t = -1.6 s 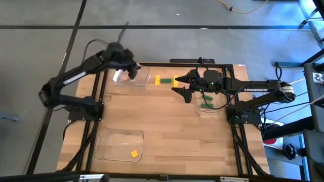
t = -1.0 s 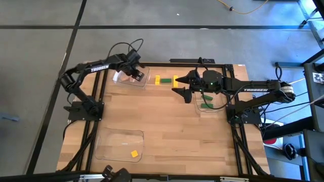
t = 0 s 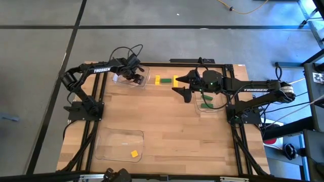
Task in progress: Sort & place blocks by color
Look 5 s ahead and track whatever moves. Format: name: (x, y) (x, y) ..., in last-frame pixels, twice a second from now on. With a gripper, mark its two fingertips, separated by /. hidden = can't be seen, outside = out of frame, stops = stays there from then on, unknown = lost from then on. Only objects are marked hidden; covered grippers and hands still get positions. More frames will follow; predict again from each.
long yellow block: (176, 81) (176, 81) (176, 81) (176, 81) (176, 81) (176, 81) (176, 81) (176, 81) (176, 81) (172, 87) (164, 94)
robot's left gripper: (133, 78)/(138, 80) (143, 67)/(148, 70) (144, 72)/(145, 79) (140, 81)/(139, 89) (140, 81)/(140, 89) (140, 80)/(140, 88) (140, 80)/(140, 88) stops
robot's right gripper: (172, 88)/(176, 79) (172, 88)/(176, 79) (172, 89)/(176, 80) (172, 89)/(176, 80) (172, 89)/(176, 80) (169, 81)/(177, 74) (170, 77)/(179, 74) (172, 82)/(179, 80) (173, 86)/(180, 85) (177, 89)/(180, 88) (167, 99)/(169, 96)

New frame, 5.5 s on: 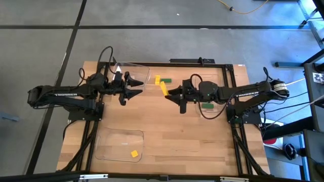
long yellow block: (164, 89) (164, 89) (164, 89) (164, 89) (164, 89) (161, 88) (150, 88) (138, 89) (136, 90) stops
robot's left gripper: (144, 84)/(143, 91) (144, 84)/(143, 91) (145, 84)/(144, 91) (161, 88)/(160, 96) (168, 86)/(167, 94) (167, 86)/(166, 90) (150, 80)/(149, 84) (138, 87)/(138, 91) stops
robot's right gripper: (165, 97)/(166, 93) (165, 97)/(166, 93) (165, 97)/(166, 93) (165, 97)/(165, 94) (165, 98)/(165, 94) (165, 97)/(165, 93) (173, 95)/(174, 86) (177, 95)/(178, 85) stops

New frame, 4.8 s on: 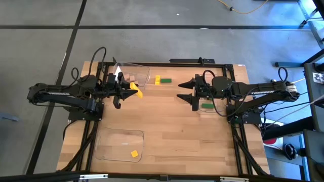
long yellow block: (136, 90) (133, 96) (132, 110) (128, 133) (123, 143) hidden hidden (119, 148) stops
robot's left gripper: (138, 86)/(138, 90) (138, 89)/(137, 93) (134, 106)/(132, 110) (131, 134)/(130, 139) (119, 143)/(118, 148) (121, 144)/(120, 148) (122, 142)/(120, 149) (124, 142)/(123, 149) (137, 93)/(138, 101) (147, 93)/(146, 101) (148, 90)/(147, 98)

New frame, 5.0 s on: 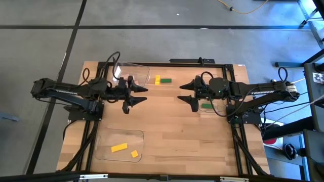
robot's left gripper: (148, 90)/(147, 98) (148, 90)/(147, 97) (146, 89)/(145, 97) (139, 85)/(138, 93) (139, 83)/(138, 90) (139, 82)/(138, 89) (139, 81)/(138, 89) stops
robot's right gripper: (178, 97)/(180, 88) (178, 98)/(179, 88) (177, 98)/(179, 88) (165, 85)/(169, 77) (165, 86)/(169, 81) (167, 82)/(172, 77) (168, 82)/(171, 79) (172, 84)/(172, 84) (165, 78)/(165, 78) (165, 81)/(165, 81) (168, 76)/(168, 76)

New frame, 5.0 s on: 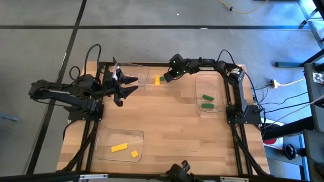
green cylinder block: (165, 78) (168, 81) (170, 84) (172, 89) (170, 104) (169, 111) (170, 111) (170, 111) (170, 111) (172, 112) (177, 111)
robot's right gripper: (168, 76)/(168, 76) (167, 77)/(167, 77) (170, 80)/(170, 80) (176, 89)/(176, 89) (172, 104)/(172, 104) (177, 109)/(177, 109) (173, 114)/(173, 113) (170, 117)/(168, 107) (173, 114)/(171, 107) (174, 114)/(173, 111) (182, 114)/(181, 111)

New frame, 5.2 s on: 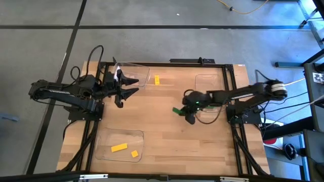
green cylinder block: (178, 111) (181, 99) (185, 87) hidden hidden (209, 89) stops
robot's left gripper: (139, 81)/(139, 88) (140, 80)/(141, 87) (140, 80)/(141, 87) (140, 79)/(141, 87) (139, 79)/(141, 86) (139, 78)/(141, 86) (139, 78)/(141, 86) (141, 84)/(141, 91) (151, 84)/(152, 91) (164, 80)/(165, 87) (158, 78)/(159, 84)
robot's right gripper: (180, 115)/(180, 112) (172, 101)/(172, 98) (176, 96)/(176, 93) (209, 89)/(212, 88) (208, 90)/(211, 89) (207, 91)/(212, 89) (193, 82)/(195, 78) (188, 82)/(188, 76) stops

